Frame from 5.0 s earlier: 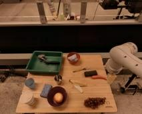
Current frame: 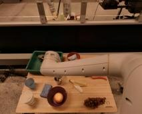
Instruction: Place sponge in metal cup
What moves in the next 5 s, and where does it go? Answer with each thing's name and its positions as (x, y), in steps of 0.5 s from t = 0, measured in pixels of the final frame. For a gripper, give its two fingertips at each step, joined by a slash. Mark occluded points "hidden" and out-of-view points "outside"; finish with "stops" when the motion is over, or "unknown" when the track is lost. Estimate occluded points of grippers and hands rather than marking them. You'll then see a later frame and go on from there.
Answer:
robot's right gripper: (66, 78)/(57, 69) (65, 78)/(55, 68) (63, 78)/(52, 68) (60, 79)/(49, 69) (58, 79)/(46, 70) (56, 77)/(42, 71) (56, 74)/(41, 75) (55, 74)/(40, 79) (52, 77)/(38, 85) (50, 80)/(36, 90) (48, 81)/(35, 92)

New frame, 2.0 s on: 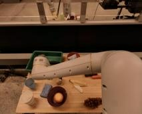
robot's right gripper: (58, 79)/(46, 70) (56, 77)/(42, 71) (56, 74)/(41, 75) (55, 74)/(40, 79) (52, 77)/(38, 85) (50, 80)/(36, 90) (48, 81)/(35, 92) (48, 82)/(36, 92) (49, 80)/(37, 90) (51, 80)/(39, 90) (52, 81)/(40, 91)

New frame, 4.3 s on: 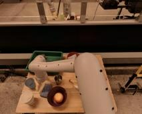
blue sponge: (46, 91) (47, 89) (48, 88) (50, 86) (51, 85) (52, 83) (53, 81) (54, 80) (56, 78) (58, 77) (58, 78)
robot's right gripper: (50, 80)/(38, 90) (52, 81)/(40, 90) (51, 82)/(40, 91) (47, 85)/(44, 87) (47, 81)/(46, 81) (52, 76)/(51, 76) (55, 74)/(53, 75) (58, 72)/(52, 75) (62, 69)/(51, 75) (60, 69)/(54, 73) (60, 69)/(55, 72)

